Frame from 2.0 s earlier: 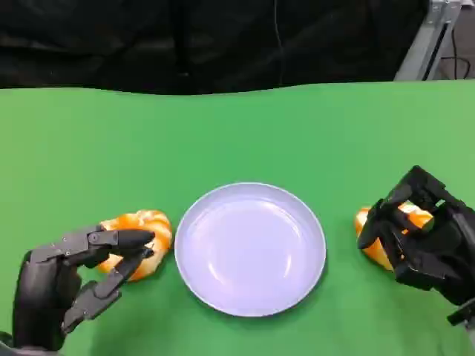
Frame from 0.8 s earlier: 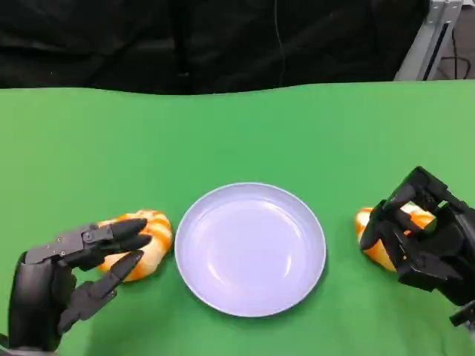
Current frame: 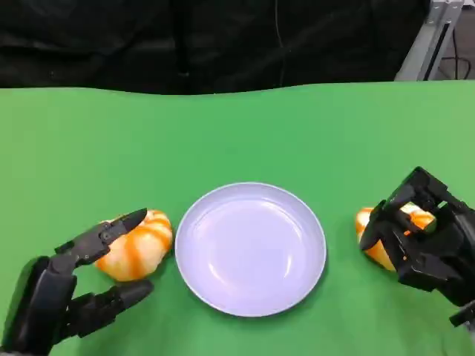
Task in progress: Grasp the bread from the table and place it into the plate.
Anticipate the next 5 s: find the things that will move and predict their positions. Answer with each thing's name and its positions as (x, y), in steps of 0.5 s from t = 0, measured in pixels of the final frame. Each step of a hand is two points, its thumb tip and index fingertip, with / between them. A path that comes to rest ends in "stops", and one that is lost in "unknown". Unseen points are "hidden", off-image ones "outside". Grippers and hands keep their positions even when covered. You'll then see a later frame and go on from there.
orange-striped round bread: (134, 245) (134, 245) (134, 245) (134, 245) (134, 245) (134, 244) (134, 243) (132, 244) (130, 245) (125, 245) (126, 221)
left robot hand: (153, 286)/(146, 211) (152, 303)/(147, 219) (154, 295)/(151, 213) (155, 279)/(151, 206) (153, 272)/(151, 206) (148, 273)/(151, 211) (142, 273)/(151, 217) (140, 273)/(149, 222) (137, 273)/(148, 228) (134, 275)/(143, 231) (134, 254)/(143, 208)

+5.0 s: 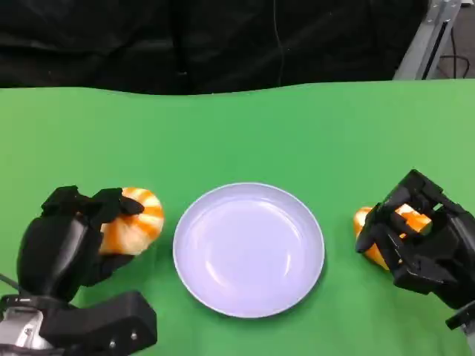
orange-striped round bread: (126, 221) (147, 211) (178, 204) (209, 196) (222, 214) (235, 232) (246, 248) (247, 256) stops
left robot hand: (134, 254)/(143, 208) (153, 246)/(165, 203) (181, 240)/(196, 197) (210, 234)/(227, 191) (221, 250)/(241, 204) (231, 266)/(255, 217) (241, 279)/(265, 224) (245, 278)/(258, 206) (238, 266)/(241, 180) (210, 252)/(203, 160) (183, 259)/(173, 166)

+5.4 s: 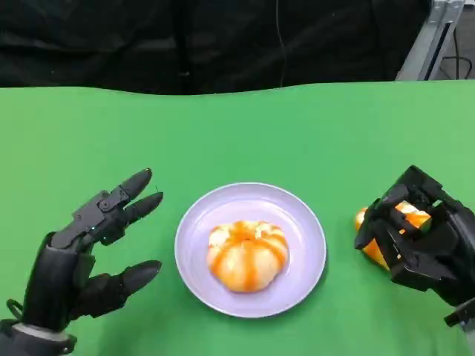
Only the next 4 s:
left robot hand: (161, 264)/(150, 170) (137, 274)/(126, 185) (137, 271)/(123, 188) (143, 267)/(132, 200) (148, 265)/(142, 212) (148, 264)/(150, 225) (142, 260)/(152, 235) (135, 266)/(152, 256) (132, 272)/(146, 270)

